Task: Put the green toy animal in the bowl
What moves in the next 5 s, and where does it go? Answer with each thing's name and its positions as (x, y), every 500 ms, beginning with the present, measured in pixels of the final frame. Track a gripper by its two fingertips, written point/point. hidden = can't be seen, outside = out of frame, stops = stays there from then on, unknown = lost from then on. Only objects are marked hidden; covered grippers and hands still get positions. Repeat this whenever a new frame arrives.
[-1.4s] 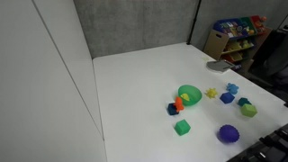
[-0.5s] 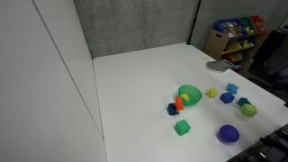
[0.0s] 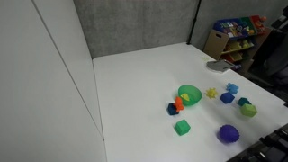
gripper: (283, 33)/(274, 29) (275, 49)/(265, 45) (272, 63)/(260, 60) (274, 77)/(261, 74) (272, 87)/(259, 85) (270, 89)/(257, 88) (265, 98)/(253, 97) (259, 99)/(248, 99) (255, 99)/(245, 100) (251, 103)/(243, 104) (249, 102)/(243, 103)

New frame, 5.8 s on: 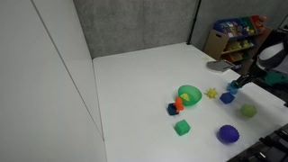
dark green toy animal: (235, 85) (223, 79) (207, 81) (196, 89) (190, 95) stops
gripper: (240, 86)/(235, 87) (228, 77)/(223, 78) (212, 82)/(207, 83) (201, 90)/(196, 91) (200, 86)/(191, 88) (204, 76)/(195, 77) (221, 66)/(211, 65) (244, 49)/(233, 48) (263, 32)/(252, 31) (282, 23)/(268, 23) outside/(282, 23)

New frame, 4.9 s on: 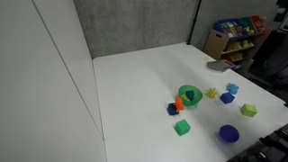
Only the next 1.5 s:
gripper: outside/(279, 23) outside outside outside

